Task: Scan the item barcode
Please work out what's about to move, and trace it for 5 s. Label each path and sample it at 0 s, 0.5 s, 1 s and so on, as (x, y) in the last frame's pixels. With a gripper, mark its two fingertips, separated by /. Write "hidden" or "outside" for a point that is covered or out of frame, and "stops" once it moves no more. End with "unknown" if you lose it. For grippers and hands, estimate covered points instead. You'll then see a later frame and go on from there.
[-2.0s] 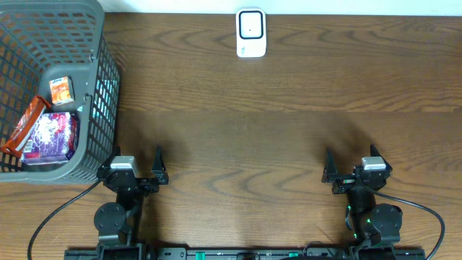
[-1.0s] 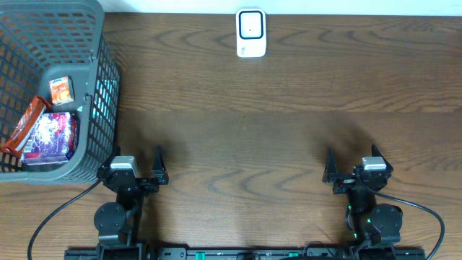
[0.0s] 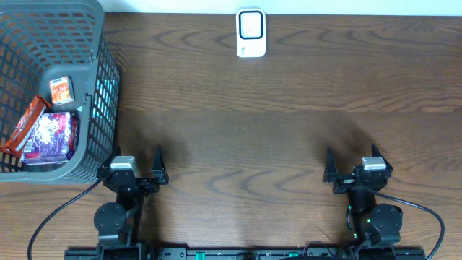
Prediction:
left gripper: (118, 146)/(159, 145) (118, 146)/(159, 145) (120, 145)/(161, 145) (127, 139)/(168, 144) (117, 129)/(162, 134) (115, 97)/(167, 107) (90, 65)/(157, 69) (69, 64)/(144, 67) (40, 61)/(112, 55) (1, 74)/(52, 53) (20, 93)/(61, 78)

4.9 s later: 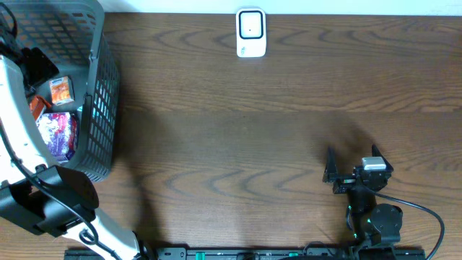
purple patterned packet: (50, 137) (50, 137) (50, 137) (52, 111) (70, 53) (136, 31) (235, 70) (270, 93) (276, 92) stops
red snack bar: (26, 126) hidden hidden (48, 122) stops
left gripper: (14, 87)/(57, 70) (43, 119)/(78, 112) (47, 128)/(75, 122) (48, 108)/(74, 102) (53, 55)/(82, 49) (114, 31)/(141, 34) (222, 62)/(242, 78) (248, 79)/(271, 93) (218, 76)/(255, 91) (187, 86)/(231, 99) (177, 81)/(223, 94)

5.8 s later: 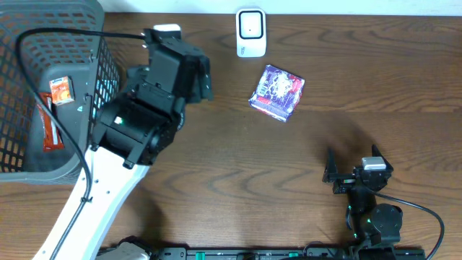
red snack bar: (48, 122) hidden (48, 122) (48, 122) (48, 122) (48, 122) (52, 120) (42, 95) (29, 65) (106, 37) (192, 35)
left gripper: (162, 72)/(210, 85) (73, 52)/(131, 45) (14, 59)/(69, 41) (14, 83)/(57, 66) (33, 112)/(64, 99) (40, 122)/(71, 111) (46, 124)/(63, 117) (40, 102)/(53, 94) (32, 75)/(42, 65) (106, 51)/(120, 44) (187, 53)/(202, 54)

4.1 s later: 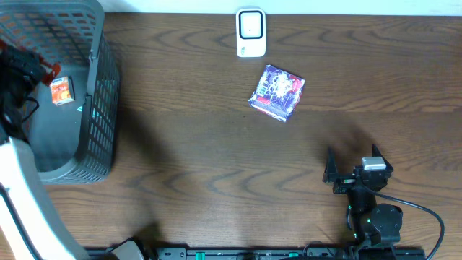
purple patterned packet: (276, 92) (276, 92) (276, 92) (276, 92) (283, 94) (290, 95) (294, 96) stops
red snack bar: (26, 59) (126, 32) (209, 36) (231, 69) (245, 87) (260, 105) (266, 115) (261, 113) (256, 111) stops
left gripper: (30, 69)/(40, 59) (125, 47)/(140, 40) (202, 55)/(217, 58) (224, 74)/(237, 77) (239, 91)/(252, 94) (254, 109)/(267, 112) (260, 119)/(275, 121) (253, 116)/(272, 119) (245, 111)/(269, 115) (233, 97)/(263, 102) (221, 84)/(257, 90)

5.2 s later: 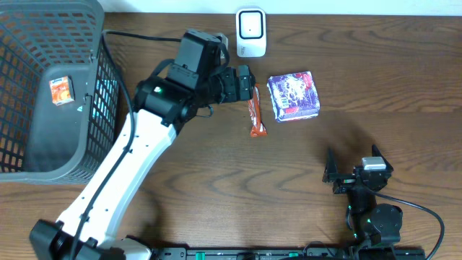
left gripper: (216, 78)/(254, 84) (182, 68)/(231, 73) (162, 66)/(216, 71) (147, 58)/(204, 64) (59, 55)/(116, 47) (8, 69)/(57, 55) (20, 85)/(58, 73) (44, 91)/(74, 79) (55, 91)/(82, 80) (57, 92)/(80, 83) (43, 79)/(63, 72)

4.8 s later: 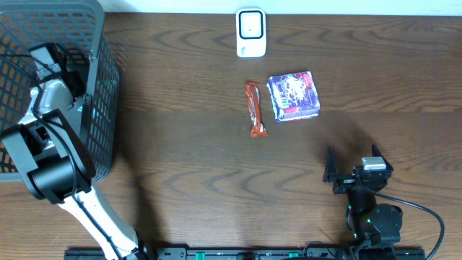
small orange and white pack: hidden hidden (63, 26) (192, 45) (258, 85) (266, 113) (266, 119) stops
left gripper: (57, 93)/(77, 86) (21, 58)/(41, 50) (52, 32)/(72, 27) (174, 42)/(195, 43) (246, 79)/(264, 84) (256, 101)/(277, 105) (241, 65)/(276, 70) (147, 43)/(198, 44) (54, 41)/(105, 44) (3, 53)/(33, 68) (23, 67)/(47, 82)

